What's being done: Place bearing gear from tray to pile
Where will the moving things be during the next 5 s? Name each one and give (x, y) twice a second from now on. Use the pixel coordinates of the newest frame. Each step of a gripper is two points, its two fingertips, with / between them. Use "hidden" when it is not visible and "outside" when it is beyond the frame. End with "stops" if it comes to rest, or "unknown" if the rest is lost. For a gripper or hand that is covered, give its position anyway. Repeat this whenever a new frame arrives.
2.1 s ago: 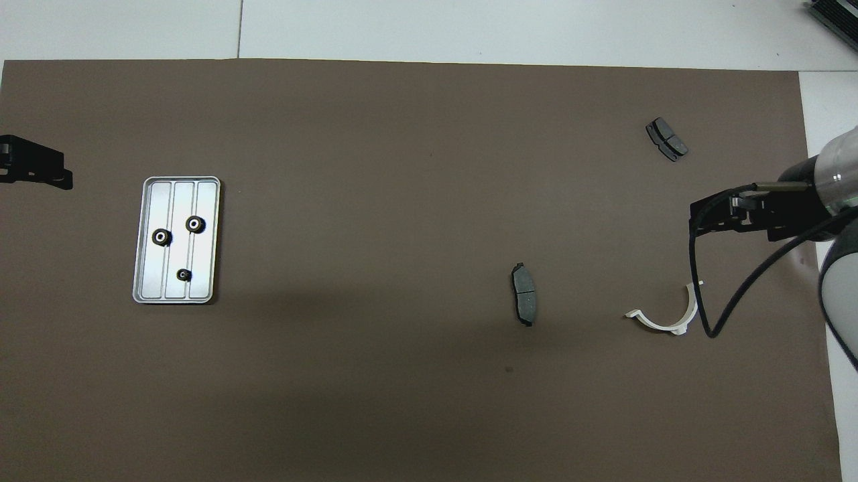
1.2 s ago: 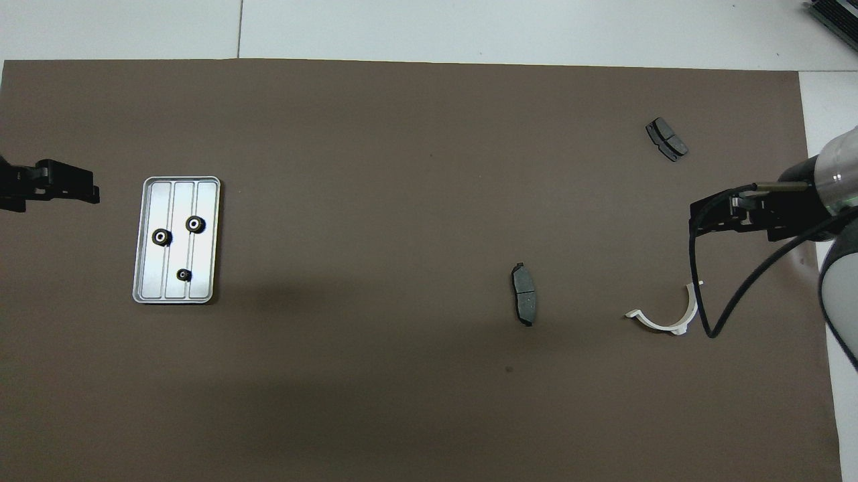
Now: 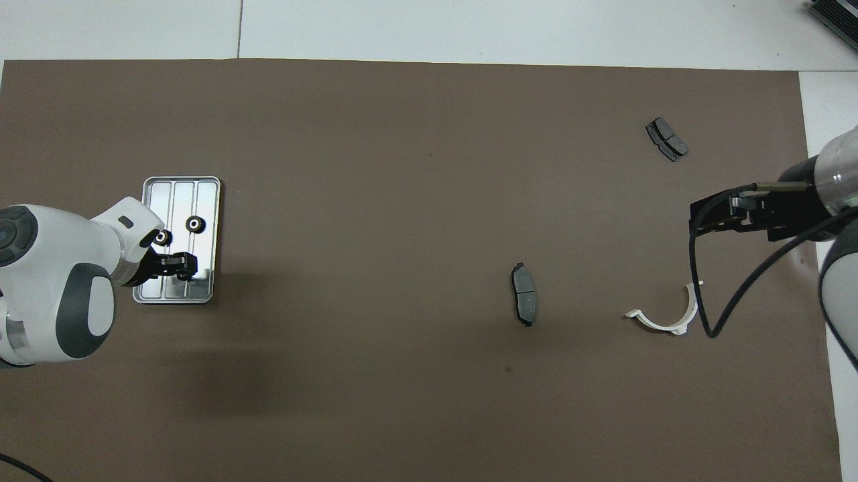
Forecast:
small black bearing gear: (184, 274) (184, 274) (184, 274) (182, 260) (234, 239) (311, 232) hidden hidden (395, 273) stops
robot's left gripper: (189, 266)/(155, 270) (190, 270)/(164, 273) (193, 270)/(171, 273) (189, 270)/(177, 271) (211, 223)/(198, 224) (354, 251)/(342, 253) (403, 265)/(381, 268) (356, 205)/(309, 214) (241, 191)/(195, 197) (206, 203)/(168, 208) (210, 210)/(177, 216)
robot's right gripper: (769, 231)/(696, 227) (769, 231)/(696, 227) (769, 231)/(696, 227) (769, 231)/(696, 227) (769, 231)/(696, 227) (769, 231)/(696, 227) (769, 231)/(696, 227) (769, 231)/(696, 227) (769, 231)/(696, 227) (769, 231)/(696, 227) (668, 228)/(600, 228)

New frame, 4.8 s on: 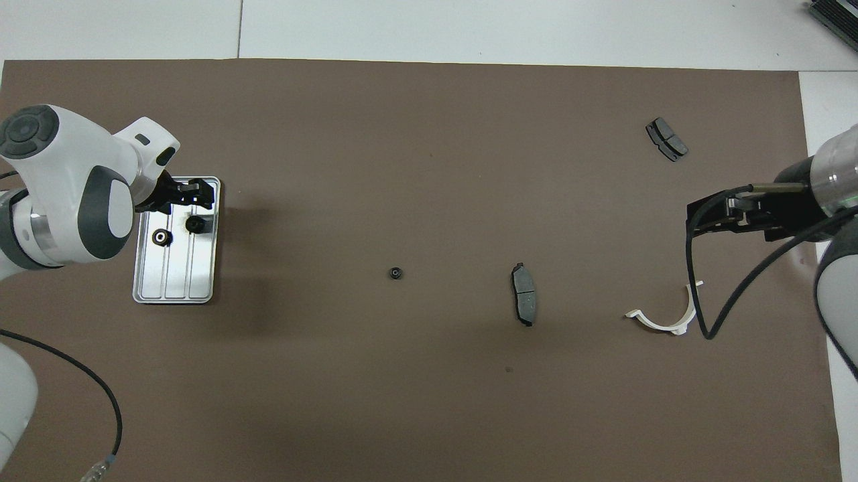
small black bearing gear: (395, 273) (395, 273) hidden hidden hidden hidden hidden hidden hidden hidden (661, 217)
large black bearing gear: (196, 224) (196, 224) (196, 224) (196, 224) (196, 224) (194, 216) (187, 193) (250, 184) (328, 200) hidden (412, 264)
robot's left gripper: (210, 207)/(176, 213) (208, 211)/(176, 217) (203, 217)/(177, 222) (204, 223)/(182, 228) (201, 226)/(185, 230) (200, 222)/(184, 225) (190, 194)/(172, 197) (237, 187)/(219, 191) (377, 230)/(359, 232) (413, 266)/(393, 266) (394, 226)/(346, 230)
robot's right gripper: (744, 225)/(672, 224) (584, 241)/(521, 238) (462, 258)/(409, 253) (426, 276)/(378, 273) (416, 270)/(379, 268) (412, 267)/(380, 266) (405, 270)/(389, 270) (442, 237)/(430, 235) (565, 218)/(553, 217) (665, 211)/(653, 211) (678, 211)/(654, 211)

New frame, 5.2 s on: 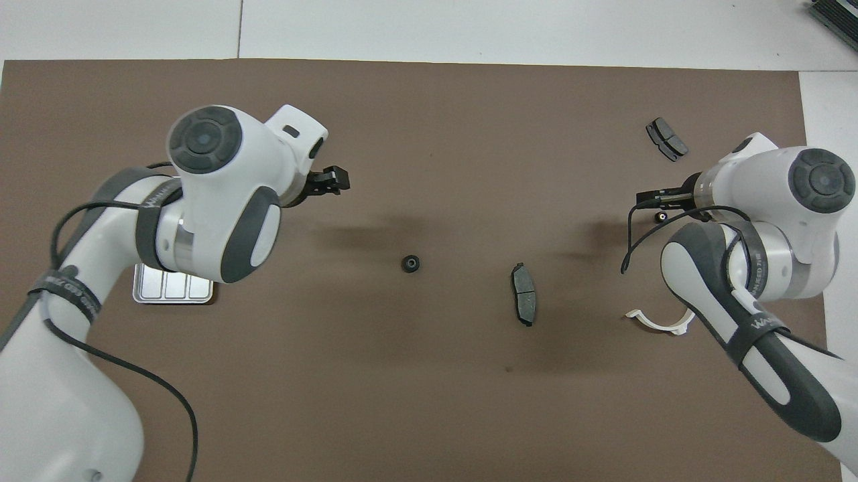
large black bearing gear: (412, 264) (412, 264) (412, 264) hidden hidden hidden hidden hidden hidden (601, 254) (601, 254)
large black bearing gear: hidden (161, 237) (161, 237) (161, 237) (161, 237) (161, 237) (155, 215) (212, 197) hidden hidden (413, 266)
robot's left gripper: (336, 189)/(287, 200) (207, 187)/(158, 195) (180, 227)/(136, 232) (177, 233)/(139, 238) (178, 235)/(144, 240) (172, 237)/(154, 239) (162, 218)/(145, 220) (249, 199)/(231, 202) (386, 249)/(368, 250) (422, 259)/(393, 260) (335, 180)/(288, 187)
robot's right gripper: (687, 201)/(648, 203) (625, 197)/(573, 198) (515, 221)/(463, 218) (442, 238)/(394, 234) (431, 254)/(386, 252) (419, 259)/(398, 258) (429, 242)/(412, 241) (521, 223)/(502, 221) (593, 237)/(575, 237) (614, 247)/(593, 247) (621, 233)/(571, 234)

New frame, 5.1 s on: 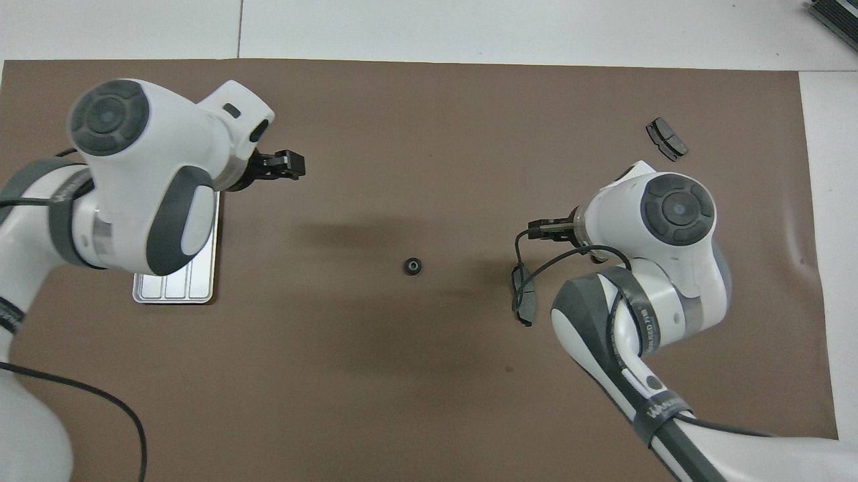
large black bearing gear: (413, 266) (413, 266) hidden hidden hidden hidden hidden (599, 153) stops
robot's left gripper: (290, 172)/(240, 178) (166, 191)/(110, 197) (104, 215)/(32, 218) (120, 218)/(49, 221) (123, 220)/(53, 220) (121, 221)/(52, 220) (120, 208)/(51, 208) (117, 201)/(49, 201) (120, 198)/(51, 197) (115, 197)/(44, 196) (113, 200)/(41, 200)
robot's right gripper: (603, 231)/(553, 232) (497, 246)/(446, 246) (431, 257)/(383, 257) (430, 261)/(388, 262) (419, 263)/(402, 263) (470, 212)/(452, 211) (570, 165)/(552, 163) (606, 155)/(590, 152) (631, 145)/(586, 139) (687, 155)/(628, 150) (735, 204)/(666, 204)

